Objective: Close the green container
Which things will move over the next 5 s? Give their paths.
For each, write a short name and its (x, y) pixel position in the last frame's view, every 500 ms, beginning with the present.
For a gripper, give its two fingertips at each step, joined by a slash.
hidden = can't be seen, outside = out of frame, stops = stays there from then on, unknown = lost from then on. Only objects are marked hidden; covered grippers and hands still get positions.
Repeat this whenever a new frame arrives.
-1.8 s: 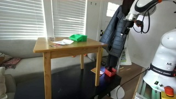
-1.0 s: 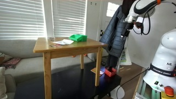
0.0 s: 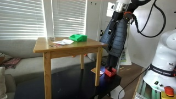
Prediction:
gripper: (112, 32)/(109, 34) (103, 27)/(102, 32) (97, 26)/(96, 31) (98, 26)/(96, 32) (97, 26)/(93, 33) (90, 28)/(85, 35) (86, 30)/(80, 37) (86, 30)/(80, 37) (83, 34)/(76, 39) (81, 33)/(74, 39) (80, 33)/(74, 39)

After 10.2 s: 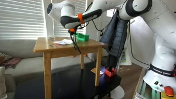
green container with hinged lid: (81, 37) (82, 36) (82, 35) (83, 35) (84, 34) (84, 34) (84, 34) stops
gripper: (81, 27)/(76, 34) (82, 25)/(77, 31) (83, 23)/(78, 30) (85, 22)/(80, 28) (86, 20)/(82, 27) (87, 20)/(83, 27) (89, 20)/(85, 27) (89, 20)/(86, 26) (89, 18)/(86, 25) (88, 16)/(84, 25) (88, 10)/(82, 18)

